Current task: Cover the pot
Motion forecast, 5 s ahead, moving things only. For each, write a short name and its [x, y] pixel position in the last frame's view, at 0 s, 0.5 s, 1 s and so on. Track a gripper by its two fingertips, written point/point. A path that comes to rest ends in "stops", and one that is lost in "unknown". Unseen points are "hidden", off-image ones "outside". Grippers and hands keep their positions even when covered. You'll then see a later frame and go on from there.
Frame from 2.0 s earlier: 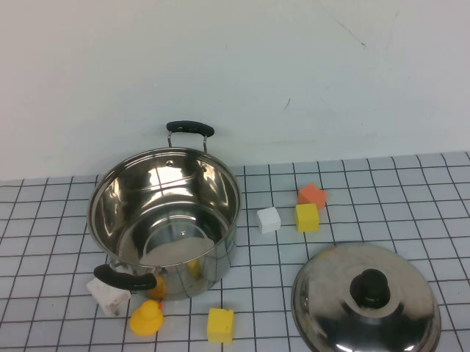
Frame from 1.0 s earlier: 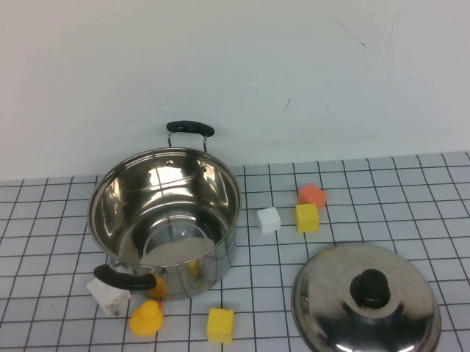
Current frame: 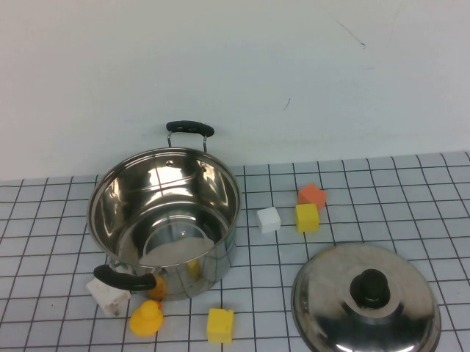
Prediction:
steel lid with black knob: [366, 301] [366, 301] [366, 301] [367, 301] [370, 300] [353, 263] [312, 214] [245, 205] [178, 197] [164, 198] [164, 201]
robot's right gripper: outside [362, 199]/[400, 178] [349, 242]/[383, 226] [354, 289]/[386, 273] [365, 287]/[387, 279] [363, 236]/[386, 229] [304, 137]/[327, 123] [185, 141]/[205, 127] [148, 166]/[166, 152] [146, 176]/[164, 161] [141, 179]/[166, 159]

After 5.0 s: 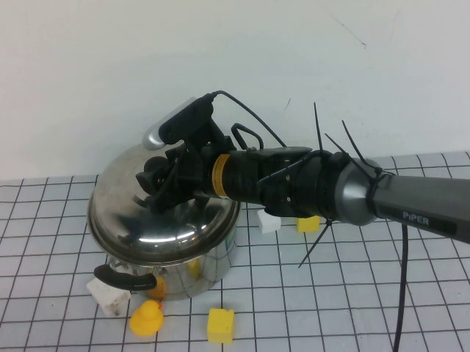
robot's right gripper: [141, 179]/[166, 159] [140, 165]/[160, 148] [146, 175]/[164, 160] [146, 175]/[164, 159] [142, 167]/[160, 153] [142, 172]/[160, 158] [143, 173]/[161, 159] [144, 176]/[163, 162] [145, 177]/[163, 162] [142, 166]/[165, 149] [147, 39]/[147, 39]

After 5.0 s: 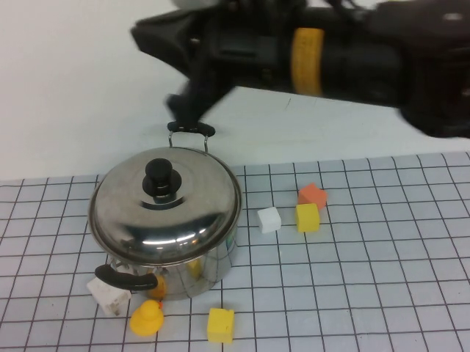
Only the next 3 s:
robot's right gripper: [147, 39]/[147, 39] [351, 110]/[351, 110] outside outside outside outside outside

